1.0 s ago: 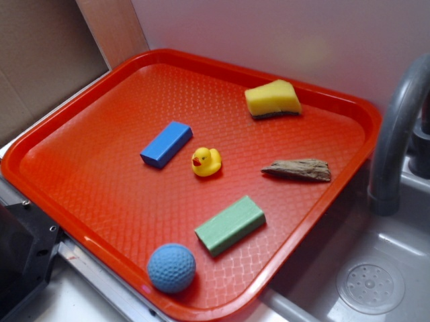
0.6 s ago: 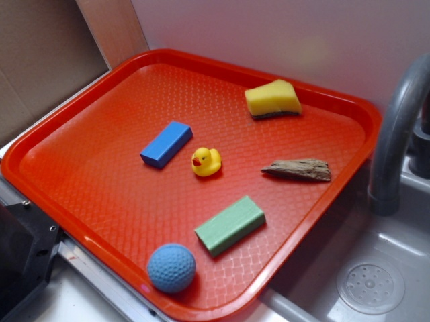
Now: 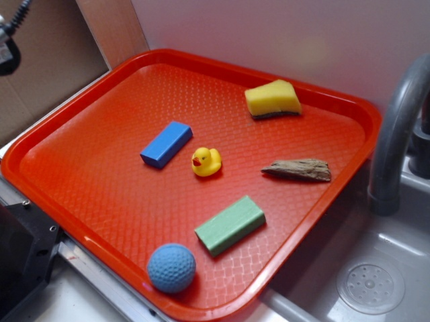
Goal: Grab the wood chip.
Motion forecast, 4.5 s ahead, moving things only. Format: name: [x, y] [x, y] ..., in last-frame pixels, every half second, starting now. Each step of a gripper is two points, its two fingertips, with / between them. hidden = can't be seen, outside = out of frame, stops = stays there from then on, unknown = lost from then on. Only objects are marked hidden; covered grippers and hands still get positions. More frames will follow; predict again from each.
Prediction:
brown wood chip: [299, 170] [299, 170] [299, 170] [299, 170] [299, 170] [299, 170] [299, 170] [289, 158] [239, 100] [125, 28]
robot's right gripper: outside/[14, 53] outside/[18, 54] [200, 51]/[203, 100] [295, 106]/[285, 149] [303, 131]/[294, 180] [305, 147]/[293, 194] [315, 151]/[305, 191] [314, 157]/[308, 182] [256, 94]/[254, 115] [129, 6]/[137, 22]

